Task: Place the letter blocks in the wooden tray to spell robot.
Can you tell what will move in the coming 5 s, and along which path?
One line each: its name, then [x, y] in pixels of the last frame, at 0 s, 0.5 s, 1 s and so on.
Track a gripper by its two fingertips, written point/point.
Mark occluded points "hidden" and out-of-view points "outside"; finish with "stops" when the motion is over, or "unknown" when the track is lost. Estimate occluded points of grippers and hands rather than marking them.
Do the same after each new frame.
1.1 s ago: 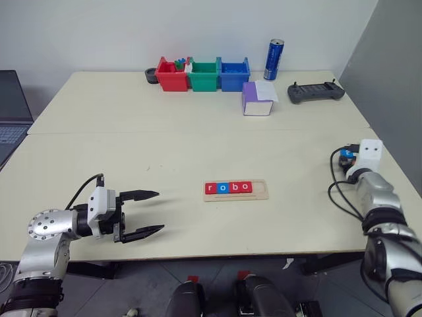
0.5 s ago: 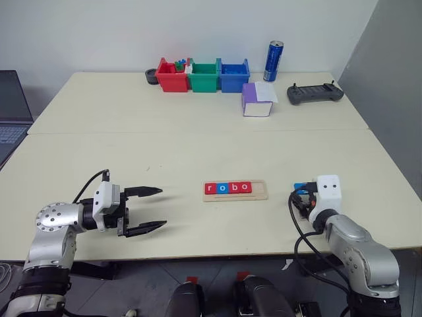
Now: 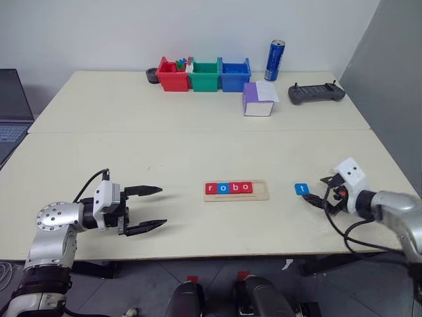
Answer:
blue letter t block: [301, 189] [302, 190] [303, 191] [283, 189] [262, 185] stops
left gripper: [163, 190]/[167, 220] [161, 191]/[166, 221] [159, 192]/[165, 223] [158, 193]/[164, 224] [159, 195]/[165, 226] [157, 197]/[164, 228] stops
right gripper: [320, 180]/[302, 195] [309, 180]/[301, 197] [301, 185]/[301, 198] [280, 184]/[280, 196] [259, 180]/[257, 192] [260, 180]/[259, 192] [261, 178]/[259, 191] [268, 167]/[266, 187] [281, 164]/[275, 186] [277, 172]/[273, 187] [272, 180]/[271, 187]

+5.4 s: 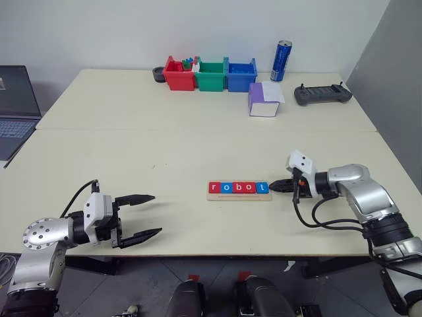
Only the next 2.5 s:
left gripper: [156, 197]/[163, 228] [156, 197]/[163, 228] [156, 191]/[163, 222] [132, 177]/[142, 205] [132, 175]/[143, 204] [131, 172]/[144, 202]
right gripper: [269, 186]/[269, 188] [266, 185]/[266, 187] [272, 184]/[272, 186] [330, 179]/[328, 192] [322, 176]/[321, 194] [314, 173]/[313, 196]

